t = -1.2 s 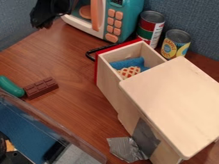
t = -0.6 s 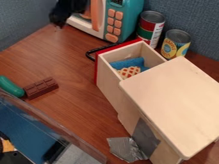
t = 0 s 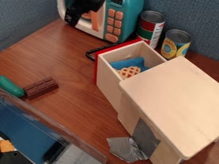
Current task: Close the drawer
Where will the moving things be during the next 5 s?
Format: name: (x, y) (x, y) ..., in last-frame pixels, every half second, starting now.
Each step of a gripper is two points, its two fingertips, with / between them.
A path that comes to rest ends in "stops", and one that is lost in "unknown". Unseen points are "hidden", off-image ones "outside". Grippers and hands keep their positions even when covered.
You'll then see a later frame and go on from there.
wooden drawer with red front: (130, 74) (130, 74) (130, 74) (130, 74) (130, 74) (141, 85) (154, 99) (158, 103) (160, 105) stops
black robot gripper: (73, 26)/(89, 18) (77, 29)/(94, 20) (79, 36)/(96, 27) (79, 46)/(99, 36) (82, 57)/(104, 48) (89, 70)/(114, 58) (100, 83)/(126, 70) (102, 89)/(128, 76) (90, 77)/(115, 66) (59, 43)/(79, 34) (41, 29)/(55, 18)

